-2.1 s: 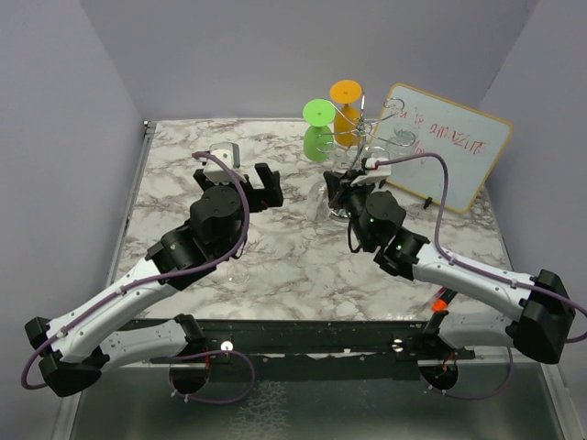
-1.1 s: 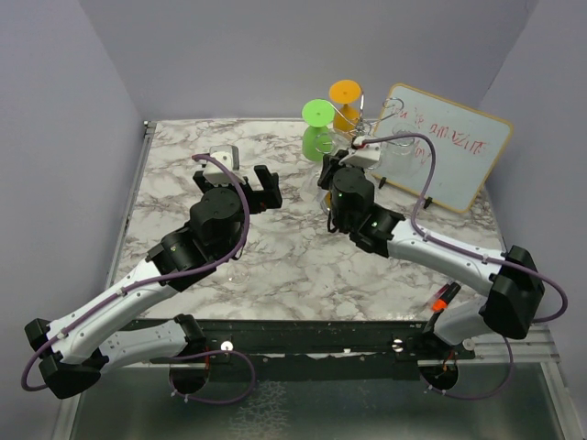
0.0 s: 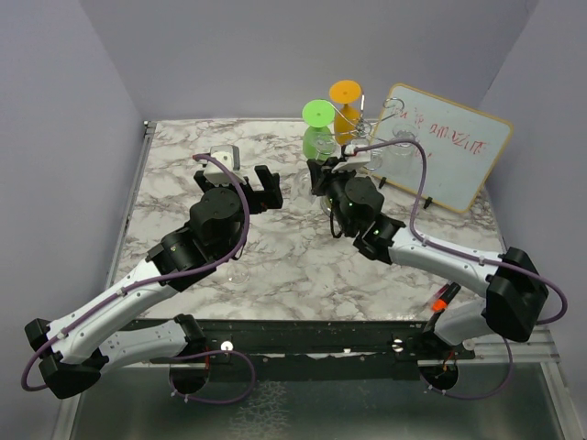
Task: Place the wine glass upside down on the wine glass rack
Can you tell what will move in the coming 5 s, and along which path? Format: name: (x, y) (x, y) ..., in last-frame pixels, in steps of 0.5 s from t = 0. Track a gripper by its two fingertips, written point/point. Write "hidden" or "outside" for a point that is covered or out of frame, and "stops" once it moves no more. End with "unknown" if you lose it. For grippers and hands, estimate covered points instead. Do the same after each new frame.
clear round wine glass: (313, 173) (314, 178) (317, 178) (318, 175) (321, 171) stops
clear tall flute glass: (233, 251) (233, 251) (233, 251) (233, 251) (233, 251) (233, 251) (233, 251) (233, 251) (233, 251) (234, 250) (245, 245)
robot's left gripper: (238, 177)/(277, 174) (238, 176)/(276, 174) (239, 177)/(278, 174) (239, 178)/(278, 176) (240, 178)/(278, 176) (241, 178)/(280, 177) (242, 189)/(280, 189) (230, 211)/(261, 213) (228, 239)/(248, 241) (238, 242)/(243, 243) (260, 244)/(260, 244)
robot's right gripper: (310, 160)/(311, 160) (315, 165)/(315, 165) (321, 164)/(321, 164) (320, 162)/(323, 163) (315, 164)/(327, 164) (311, 169)/(337, 168) (327, 177)/(352, 172) (334, 189)/(354, 184) (338, 192)/(351, 189) (346, 193)/(355, 191) (345, 205)/(356, 208)

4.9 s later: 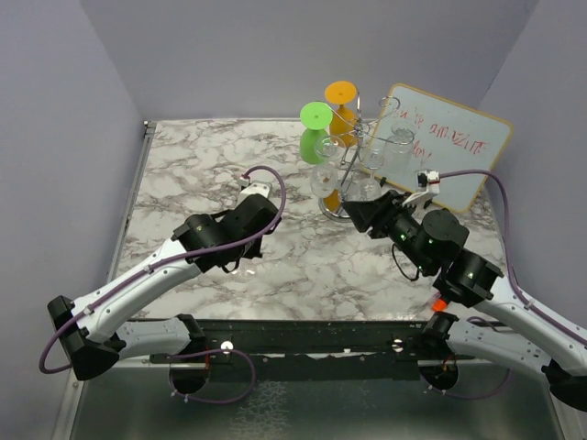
clear tall flute glass: (241, 246) (269, 241) (296, 236) (311, 234) (321, 235) (332, 243) (348, 249) (357, 247) (350, 251) (340, 257) (337, 260)
robot's left gripper: (253, 244)/(253, 244) (301, 236)/(301, 236) (320, 236)/(320, 236) (322, 237)/(322, 237) (316, 242)/(320, 245) (293, 240)/(317, 255) (302, 219)/(328, 236) (333, 223)/(355, 241) (353, 215)/(366, 230) (361, 223)/(366, 232) (364, 236)/(364, 236)
robot's right gripper: (345, 202)/(355, 203) (356, 237)/(364, 250) (348, 242)/(349, 260) (337, 231)/(335, 247) (339, 229)/(339, 231) (343, 232)/(343, 234) (354, 231)/(354, 232) (364, 231)/(364, 230) (348, 236)/(348, 234) (336, 247)/(336, 245) (332, 248)/(332, 246)

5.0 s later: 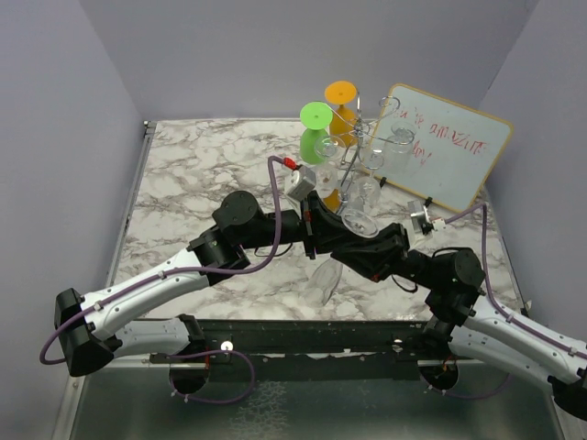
clear tall flute glass: (338, 260) (333, 263) (335, 258) (340, 251) (386, 229) (410, 212) (427, 185) (447, 153) (431, 128) (412, 122) (395, 123)
robot's left gripper: (364, 236)/(364, 236) (355, 235)/(355, 236) (351, 231)/(351, 231) (338, 218)/(346, 241) (323, 207)/(338, 229) (320, 207)/(339, 227) (321, 208)/(340, 227) (314, 200)/(337, 217) (297, 187)/(325, 205) (289, 187)/(320, 204) (287, 186)/(319, 202)
robot's right gripper: (332, 248)/(332, 246) (333, 251)/(332, 242) (327, 243)/(327, 243) (340, 236)/(340, 235) (387, 209)/(387, 209) (416, 195)/(417, 195) (423, 177)/(424, 177) (452, 145)/(452, 145) (429, 108)/(430, 108) (398, 104)/(398, 104) (382, 112)/(383, 111)

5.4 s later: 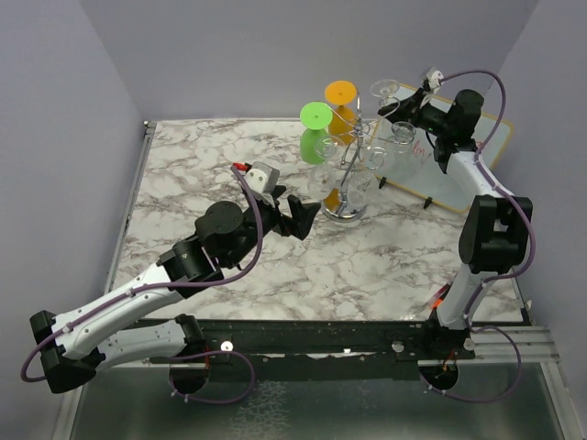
robot's right gripper: (380, 110)/(380, 109) (379, 113)/(380, 112) (376, 116)/(376, 116) (375, 119)/(375, 118) (376, 121)/(376, 120) (381, 123)/(382, 122) (387, 122)/(387, 122) (392, 113)/(393, 113) (389, 118)/(390, 116) (386, 126)/(393, 115) (394, 126)/(409, 109)

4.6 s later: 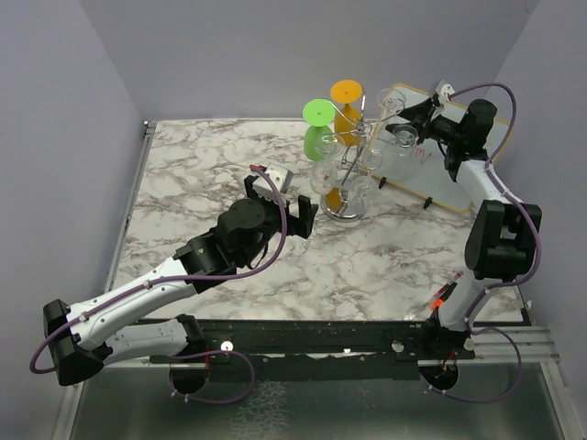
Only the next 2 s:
robot's left gripper: (284, 192)/(317, 205) (285, 185)/(319, 198) (281, 187)/(316, 201) (265, 187)/(302, 199) (218, 184)/(258, 193)
robot's right gripper: (386, 127)/(395, 114) (397, 126)/(413, 110) (416, 122)/(438, 113) (444, 141)/(468, 149) (443, 197)/(472, 216)

